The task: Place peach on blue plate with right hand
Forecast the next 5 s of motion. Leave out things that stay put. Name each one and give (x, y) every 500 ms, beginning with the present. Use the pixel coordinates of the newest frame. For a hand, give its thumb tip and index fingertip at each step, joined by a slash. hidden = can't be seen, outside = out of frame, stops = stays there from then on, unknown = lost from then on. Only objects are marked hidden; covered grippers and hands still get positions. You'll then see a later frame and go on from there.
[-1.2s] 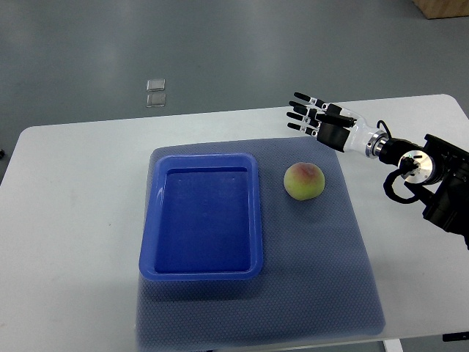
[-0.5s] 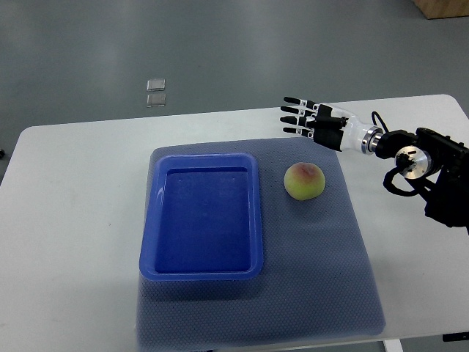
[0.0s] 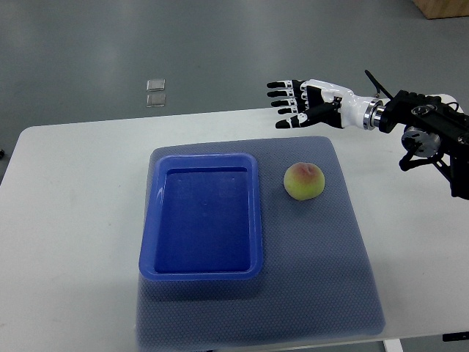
yellow-red peach: (304, 181) (304, 181) (304, 181) (304, 181) (299, 177) (279, 163) (258, 148) (215, 192) (208, 208) (208, 213) (208, 213)
black and white robot hand: (276, 125)/(267, 85) (289, 177)/(258, 134) (301, 193)/(266, 154) (305, 201)/(268, 163) (301, 201)/(265, 166) (280, 185)/(248, 156) (259, 169)/(232, 145) (219, 212)/(189, 194) (218, 223)/(175, 195) (245, 198)/(206, 166) (287, 154)/(266, 123)

